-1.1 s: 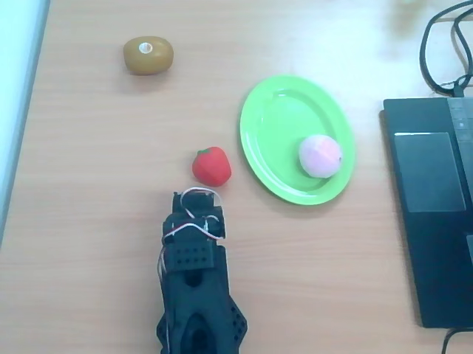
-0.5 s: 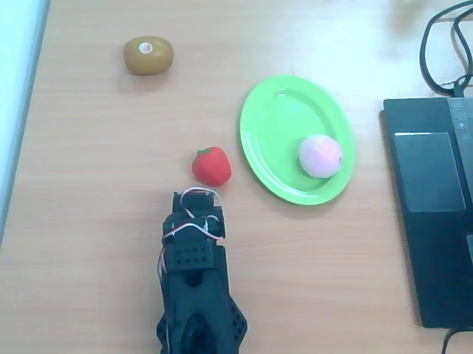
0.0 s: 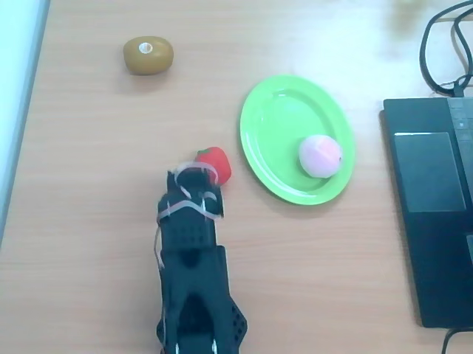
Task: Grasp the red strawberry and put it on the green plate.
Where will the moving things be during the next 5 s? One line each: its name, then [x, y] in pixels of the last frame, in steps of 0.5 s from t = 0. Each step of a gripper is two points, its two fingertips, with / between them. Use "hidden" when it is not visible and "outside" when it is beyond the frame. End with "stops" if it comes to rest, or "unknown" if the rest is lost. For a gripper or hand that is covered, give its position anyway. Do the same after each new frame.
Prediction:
red strawberry: [211, 167] [211, 167] [211, 167] [211, 167] hidden hidden hidden hidden hidden [295, 120] [296, 118]
gripper: [193, 194]/[193, 193] [199, 166]/[189, 146] [227, 172]/[196, 126] [231, 171]/[200, 132] [227, 183]/[197, 149] [226, 181]/[197, 149] [227, 184]/[209, 163] [233, 143]/[221, 116] [278, 115]/[283, 86] [291, 135]/[300, 108] [295, 136]/[308, 98]

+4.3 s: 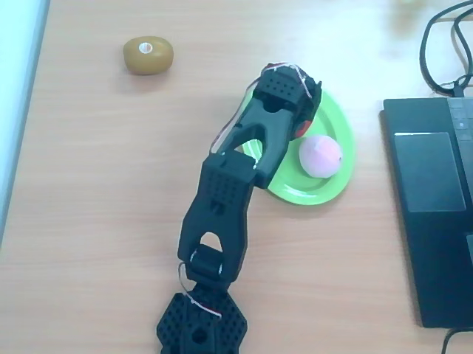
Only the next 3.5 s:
gripper: [290, 134]/[299, 107] [292, 135]/[303, 102] [288, 131]/[303, 85] [237, 48]/[240, 20] [200, 119]/[200, 119] [203, 175]/[203, 175] [201, 223]/[201, 223] [201, 224]/[201, 224]

